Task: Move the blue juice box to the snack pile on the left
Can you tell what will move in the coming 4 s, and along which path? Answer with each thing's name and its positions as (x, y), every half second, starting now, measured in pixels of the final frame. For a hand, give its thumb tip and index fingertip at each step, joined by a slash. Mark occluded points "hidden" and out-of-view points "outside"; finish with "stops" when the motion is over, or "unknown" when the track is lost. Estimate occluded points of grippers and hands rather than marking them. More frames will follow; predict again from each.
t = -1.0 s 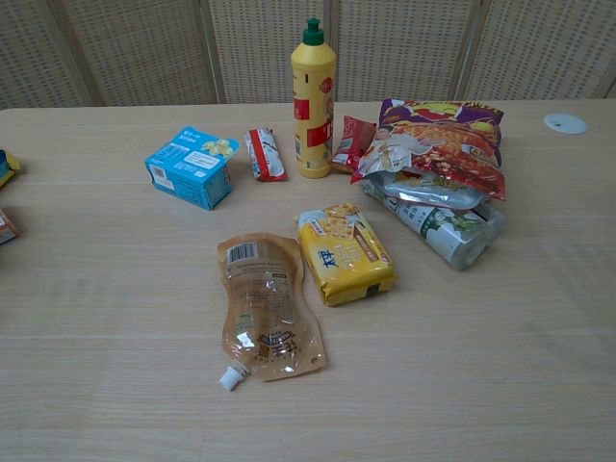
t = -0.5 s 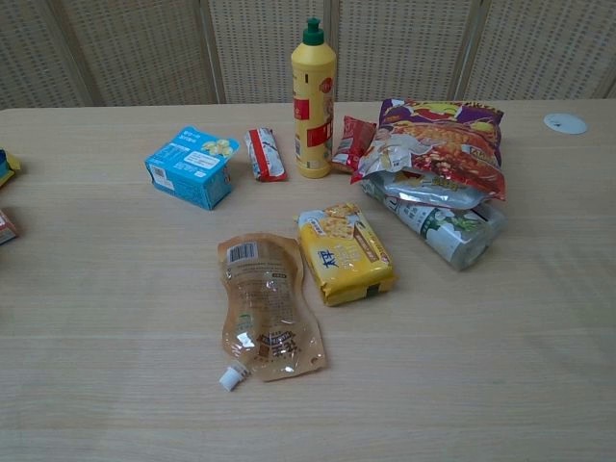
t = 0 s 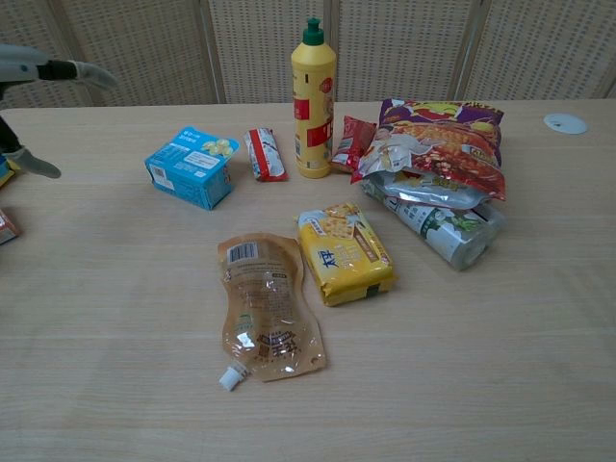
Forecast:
blue juice box: (192, 168) (192, 168) (186, 174) (171, 185) (159, 189) (138, 198) (127, 132) (90, 4) hidden
five-fingered robot hand: (59, 174)/(115, 86) (174, 169)/(196, 117) (205, 192)/(225, 147) (163, 222)/(209, 166) (147, 213)/(199, 170) (137, 214)/(180, 176) (137, 176)/(171, 132) outside outside

